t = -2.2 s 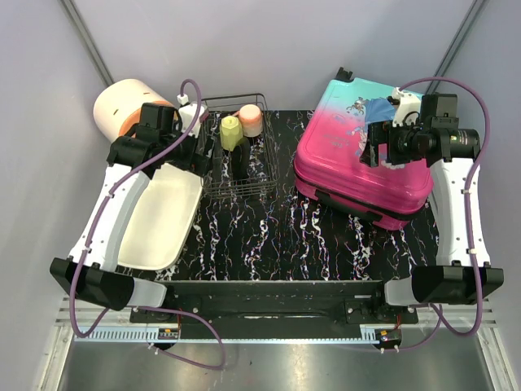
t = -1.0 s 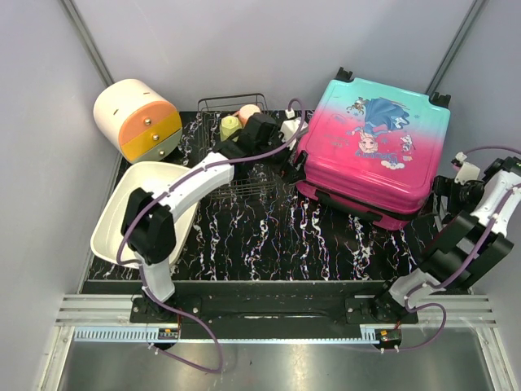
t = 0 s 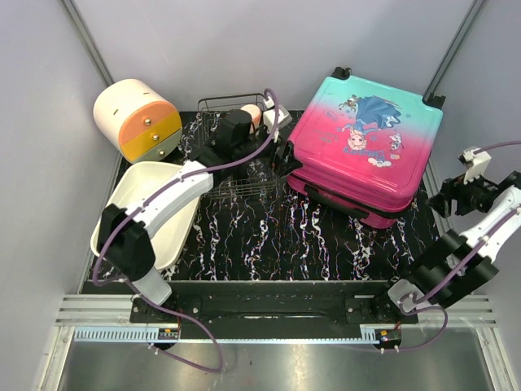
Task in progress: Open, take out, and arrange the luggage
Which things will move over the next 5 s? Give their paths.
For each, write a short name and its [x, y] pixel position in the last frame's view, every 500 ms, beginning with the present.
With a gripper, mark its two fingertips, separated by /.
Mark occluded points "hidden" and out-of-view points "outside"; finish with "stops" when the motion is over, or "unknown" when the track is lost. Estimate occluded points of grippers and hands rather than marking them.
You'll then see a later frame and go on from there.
left gripper: [300, 167]/[293, 144] [293, 178]/[284, 155] [289, 190]/[284, 169] [291, 190]/[285, 169] [291, 190]/[286, 169] [291, 190]/[286, 169] [291, 190]/[286, 169] [291, 190]/[286, 169] [290, 189]/[286, 169] [291, 188]/[287, 168] [309, 195]/[309, 178]
right gripper: [427, 204]/[442, 186] [413, 225]/[426, 209] [418, 217]/[429, 201] [412, 213]/[422, 196] [410, 211]/[420, 195] [408, 215]/[417, 200] [397, 228]/[406, 213] [395, 232]/[405, 217] [394, 229]/[405, 214] [393, 224]/[404, 210] [390, 224]/[401, 210]

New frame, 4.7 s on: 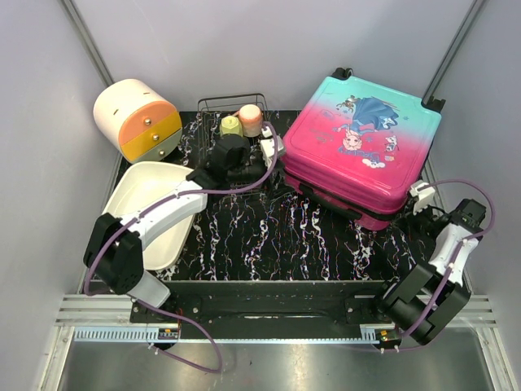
pink and teal suitcase: [361, 151] [358, 151] [369, 148] [379, 146] [379, 146] [379, 146] [378, 146] [369, 150] [373, 151] [376, 152] [371, 149]
left gripper: [291, 188]/[288, 169] [325, 201]/[328, 186] [357, 207]/[355, 192] [368, 204]/[360, 185] [328, 195]/[326, 165] [325, 192]/[325, 163] [323, 191]/[322, 164] [296, 169]/[299, 148] [302, 172]/[307, 154] [309, 175]/[316, 161] [303, 174]/[310, 160]
right gripper: [394, 223]/[405, 209] [387, 225]/[399, 211] [404, 215]/[415, 201] [420, 209]/[431, 193] [421, 215]/[431, 199] [419, 217]/[429, 202] [424, 214]/[431, 200] [413, 217]/[422, 204] [405, 223]/[413, 210] [395, 227]/[403, 215] [376, 224]/[384, 211]

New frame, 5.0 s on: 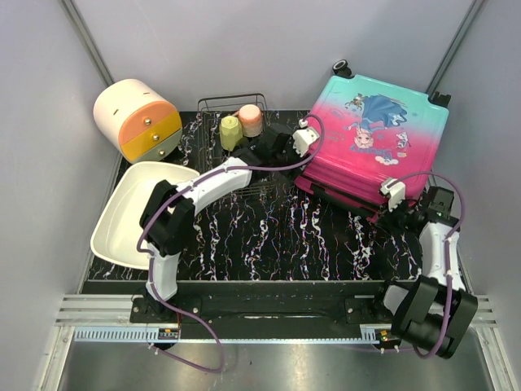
pink and teal suitcase: [370, 149] [371, 151] [371, 152] [371, 152] [377, 152] [378, 151] [383, 149] stops
left gripper: [303, 173]/[309, 160] [296, 166]/[283, 139] [303, 137]/[277, 108] [309, 127]/[277, 101] [316, 133]/[283, 108] [312, 158]/[278, 134] [318, 162]/[282, 143] [313, 159]/[274, 145] [283, 156]/[250, 139] [253, 154]/[225, 133] [232, 156]/[205, 132]
right gripper: [374, 224]/[383, 211] [358, 220]/[375, 232] [373, 194]/[387, 208] [376, 179]/[390, 197] [372, 181]/[385, 198] [367, 188]/[382, 206] [368, 191]/[385, 213] [368, 195]/[386, 217] [341, 187]/[358, 200] [312, 178]/[328, 181] [290, 172]/[311, 170]

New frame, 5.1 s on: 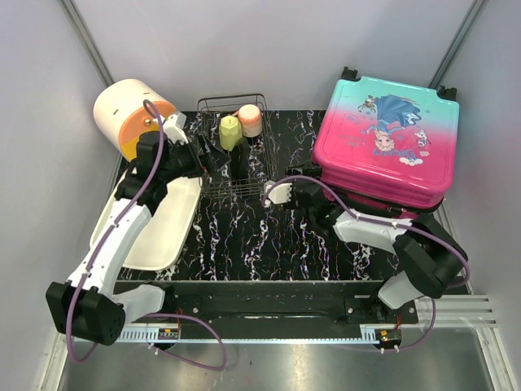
pink and teal suitcase: [384, 147] [385, 147] [386, 146] [385, 147] [385, 147] [385, 147] [385, 147] [385, 147] [384, 147] [375, 147] [353, 150]
left gripper: [229, 158]/[202, 134] [222, 161]/[192, 138] [219, 161]/[187, 139] [223, 164]/[193, 144] [292, 208]/[280, 192] [320, 214]/[317, 195] [355, 216]/[352, 206] [350, 226]/[348, 214] [327, 208]/[322, 198] [309, 206]/[305, 196] [336, 212]/[326, 204]
right gripper: [287, 171]/[309, 169] [282, 165]/[306, 159] [279, 144]/[302, 130] [305, 114]/[329, 104] [350, 188]/[365, 206] [370, 206]/[380, 231] [411, 194]/[419, 168] [455, 198]/[468, 175] [439, 214]/[446, 197] [419, 214]/[427, 204] [384, 221]/[398, 234]

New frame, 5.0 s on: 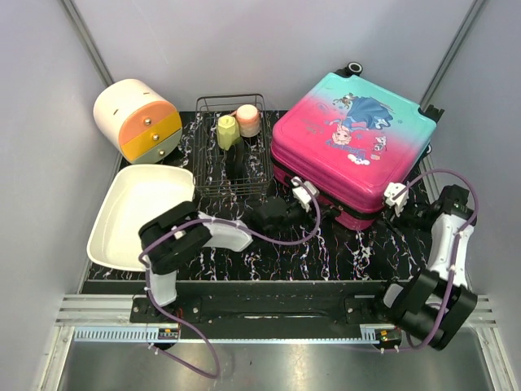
pink and teal suitcase: [353, 150] [353, 150] [356, 150] [356, 150] [356, 150] [356, 150] [355, 150] [353, 150] [353, 150] [357, 150] [367, 150]
left gripper: [335, 212]/[326, 204] [341, 213]/[336, 207] [344, 211]/[338, 205] [343, 219]/[336, 211] [347, 227]/[341, 217] [350, 223]/[346, 214] [341, 216]/[337, 207] [321, 197]/[317, 189] [310, 189]/[307, 182] [303, 185]/[300, 177] [304, 184]/[301, 177]
right gripper: [384, 222]/[398, 234] [384, 218]/[396, 234] [385, 218]/[397, 235] [388, 218]/[400, 234] [387, 218]/[400, 234] [388, 217]/[401, 232] [382, 211]/[397, 226] [366, 197]/[383, 212] [347, 189]/[367, 202] [344, 190]/[364, 201] [365, 197]/[383, 209]

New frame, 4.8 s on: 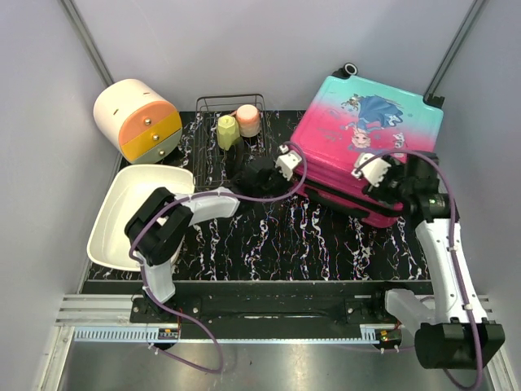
pink and teal suitcase: [365, 150] [371, 150] [371, 150] [371, 150] [376, 158] [380, 172] [377, 175] [384, 178] [395, 182] [396, 184] [392, 186]
left gripper: [300, 182]/[296, 175] [312, 188]/[309, 180] [312, 188]/[309, 180] [310, 189]/[309, 180] [308, 192]/[307, 183] [307, 192]/[307, 183] [301, 183]/[303, 173] [309, 193]/[309, 184] [321, 211]/[320, 201] [320, 214]/[320, 205] [318, 184]/[318, 175]
right gripper: [363, 191]/[381, 203] [368, 208]/[388, 222] [333, 218]/[349, 230] [327, 218]/[342, 228] [337, 230]/[350, 239] [346, 255]/[359, 264] [341, 246]/[365, 256] [347, 186]/[368, 194] [358, 113]/[371, 118] [346, 107]/[356, 111] [340, 112]/[351, 116]

